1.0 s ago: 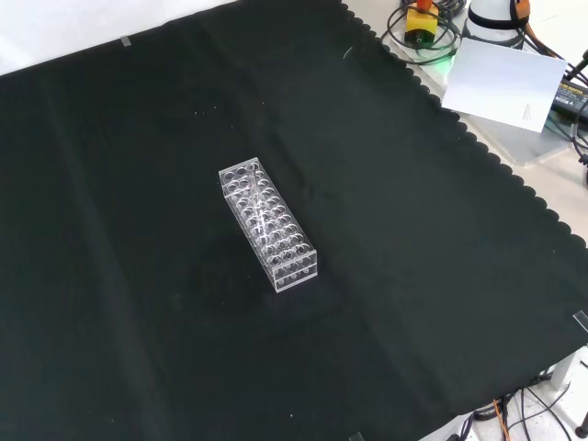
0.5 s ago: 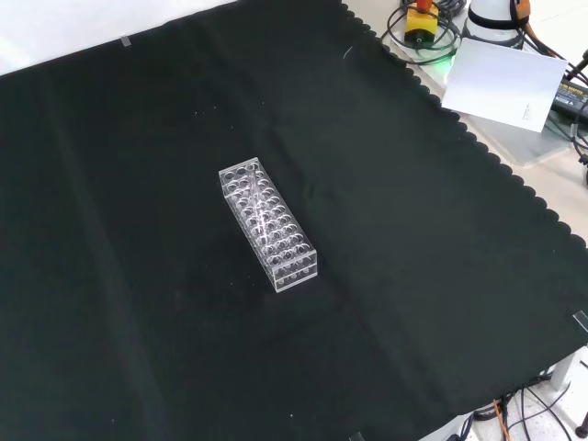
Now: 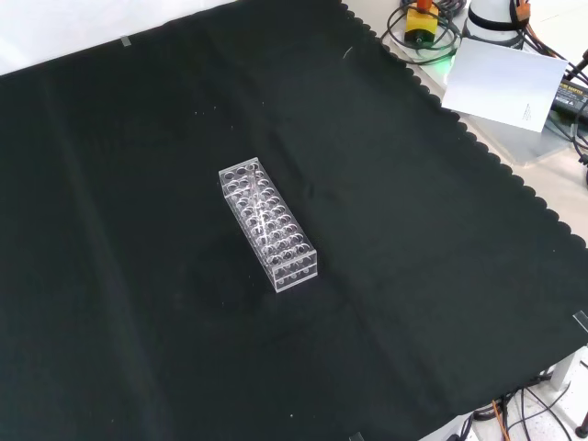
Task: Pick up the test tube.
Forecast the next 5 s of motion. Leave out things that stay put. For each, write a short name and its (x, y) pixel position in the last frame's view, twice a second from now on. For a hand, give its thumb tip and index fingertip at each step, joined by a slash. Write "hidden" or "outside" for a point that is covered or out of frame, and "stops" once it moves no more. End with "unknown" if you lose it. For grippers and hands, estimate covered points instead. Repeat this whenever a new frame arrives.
white five-fingered robot hand: outside outside outside (288, 74)/(227, 88) (275, 111)/(217, 131) (266, 141)/(213, 164) (267, 155)/(224, 179) (278, 155)/(238, 178) (286, 158)/(247, 181) (283, 164)/(247, 186) (274, 169)/(257, 176)

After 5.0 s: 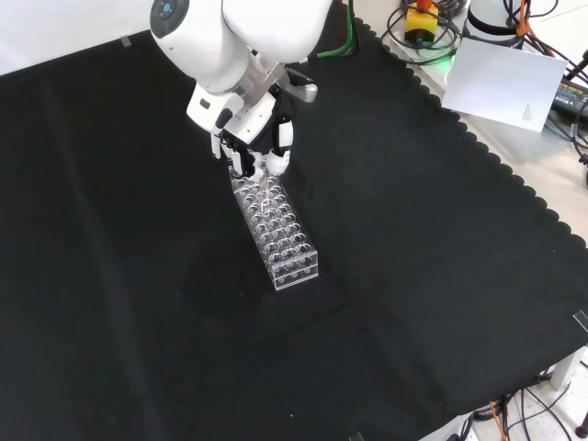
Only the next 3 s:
clear test tube: (266, 199) (266, 195) (264, 187) (262, 178) (260, 170) (254, 153) (252, 141)
white five-fingered robot hand: (274, 169)/(257, 176) (271, 164)/(258, 173) (269, 156)/(256, 166) (266, 148)/(253, 158) (264, 141)/(250, 152) (261, 125)/(247, 136) (260, 113)/(244, 123)

